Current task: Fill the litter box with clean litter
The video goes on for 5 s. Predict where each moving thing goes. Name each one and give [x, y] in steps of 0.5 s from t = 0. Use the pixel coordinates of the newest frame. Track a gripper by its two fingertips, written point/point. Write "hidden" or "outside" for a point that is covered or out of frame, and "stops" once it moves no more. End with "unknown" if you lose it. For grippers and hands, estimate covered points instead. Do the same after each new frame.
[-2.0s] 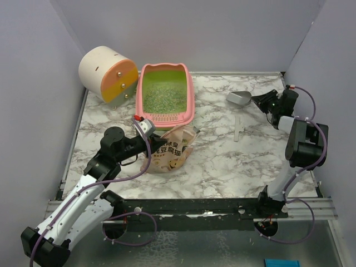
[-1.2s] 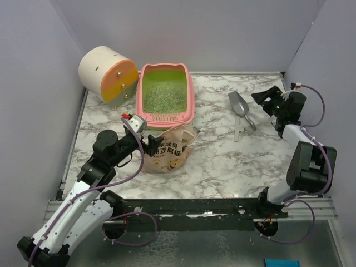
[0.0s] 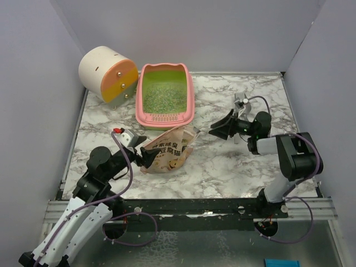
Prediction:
tan printed litter bag: [170, 151] [167, 150] [165, 151] [165, 151] [168, 150] [178, 151] [178, 154] [178, 154] [178, 154] [178, 153] [179, 151]
robot's left gripper: [148, 137]/[161, 148] [152, 139]/[152, 140] [147, 142]/[147, 142] [147, 142]/[147, 142] [152, 136]/[153, 136] [160, 134]/[160, 134] [160, 141]/[160, 142] [152, 138]/[166, 153] [155, 135]/[169, 148] [165, 139]/[165, 139] [169, 137]/[169, 137]
robot's right gripper: [209, 131]/[211, 126] [199, 135]/[199, 131] [192, 140]/[190, 134] [188, 139]/[185, 132] [195, 138]/[195, 137] [204, 142]/[204, 141] [210, 143]/[210, 142] [209, 145]/[212, 141] [208, 148]/[210, 141] [208, 145]/[208, 145] [210, 143]/[210, 143]

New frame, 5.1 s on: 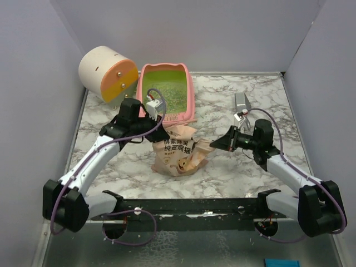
robot's left gripper: [170, 137]/[170, 137] [162, 143]/[162, 143] [153, 139]/[159, 142] [165, 124]/[166, 124] [179, 119]/[180, 121] [183, 124]/[188, 132] [182, 112]/[189, 121] [172, 114]/[179, 122] [165, 123]/[172, 131] [165, 121]/[172, 129] [172, 124]/[181, 137]
robot's right gripper: [211, 144]/[211, 144] [213, 143]/[213, 143] [214, 145]/[215, 145] [215, 146]/[216, 146] [217, 146]/[217, 146] [219, 145]/[219, 145] [221, 146]/[222, 146] [217, 146]/[222, 144] [200, 145]/[206, 139] [191, 139]/[194, 133] [192, 140]/[192, 140]

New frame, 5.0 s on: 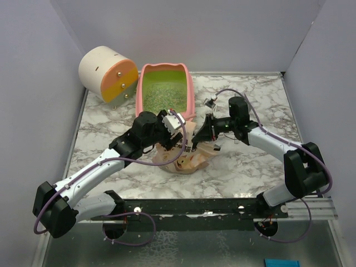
robot's left gripper: [172, 124]/[181, 137] [184, 132]/[190, 153] [187, 138]/[192, 160] [186, 137]/[186, 158] [189, 140]/[186, 161] [189, 147]/[185, 166] [187, 156]/[186, 161] [185, 154]/[185, 155] [184, 149]/[184, 150] [182, 149]/[182, 150] [179, 150]/[179, 151]
robot's right gripper: [192, 140]/[192, 140] [195, 156]/[195, 156] [193, 153]/[193, 153] [193, 154]/[193, 154] [193, 155]/[193, 155] [193, 148]/[195, 145] [202, 149]/[211, 145] [205, 163]/[210, 155] [204, 160]/[209, 151] [200, 152]/[204, 143] [201, 146]/[201, 145]

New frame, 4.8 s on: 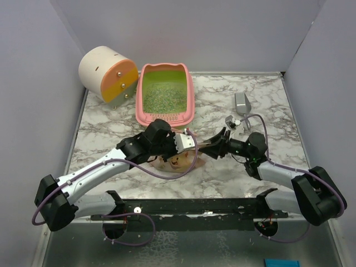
robot's left gripper: [180, 150]/[181, 150] [178, 149]/[179, 150] [177, 145]/[177, 145] [188, 146]/[189, 156] [192, 149]/[191, 159] [194, 145]/[193, 156] [194, 149]/[192, 158] [195, 152]/[194, 158] [194, 156]/[194, 157] stops
robot's right gripper: [199, 148]/[201, 143] [201, 144]/[201, 144] [207, 154]/[207, 154] [207, 152]/[207, 153] [208, 153]/[208, 154] [209, 155]/[209, 155] [209, 154]/[209, 156] [217, 139]/[224, 134] [220, 143]/[229, 137] [218, 146]/[222, 142] [205, 155]/[212, 147]

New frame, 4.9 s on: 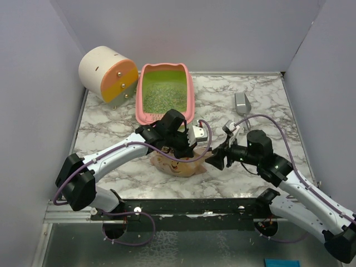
long white bag clip: [237, 130] [237, 130] [237, 130] hidden hidden hidden [237, 130] [237, 130] [237, 130] [235, 129] [229, 123]
robot's left gripper: [194, 156]/[194, 156] [194, 156]/[194, 156] [194, 155]/[195, 155] [193, 149]/[195, 154] [180, 151]/[181, 158] [180, 153]/[180, 154] [174, 132]/[184, 153] [174, 144]/[175, 144] [170, 126]/[177, 135] [172, 125]/[180, 135] [175, 121]/[187, 132]
robot's right gripper: [206, 159]/[212, 151] [203, 151]/[210, 141] [199, 157]/[205, 148] [200, 155]/[201, 154] [201, 155]/[202, 154] [203, 154]/[204, 153] [202, 142]/[212, 134] [222, 111]/[231, 111] [236, 131]/[244, 134] [235, 135]/[237, 136] [234, 133]/[235, 133]

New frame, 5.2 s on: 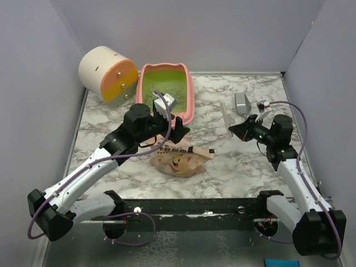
long white bag clip: [226, 120] [204, 134] [194, 137] [192, 141] [191, 142] [191, 144] [191, 147] [191, 145] [192, 140] [204, 140] [207, 147]
robot's left gripper: [176, 116]/[189, 128] [179, 113]/[185, 122] [182, 123]/[183, 130] [181, 126]/[182, 134] [182, 130]/[182, 134] [182, 133]/[182, 133] [181, 136]/[181, 136] [182, 139]/[181, 139] [171, 126]/[178, 135] [161, 136]/[170, 147] [169, 144]/[173, 151]
robot's right gripper: [230, 127]/[231, 127] [213, 141]/[213, 140] [203, 146]/[203, 145] [200, 148]/[200, 147] [199, 148]/[199, 147] [198, 149]/[199, 146] [195, 148]/[197, 141] [194, 147]/[194, 144] [198, 133]/[199, 131] [207, 140]/[208, 138] [210, 148]/[211, 146]

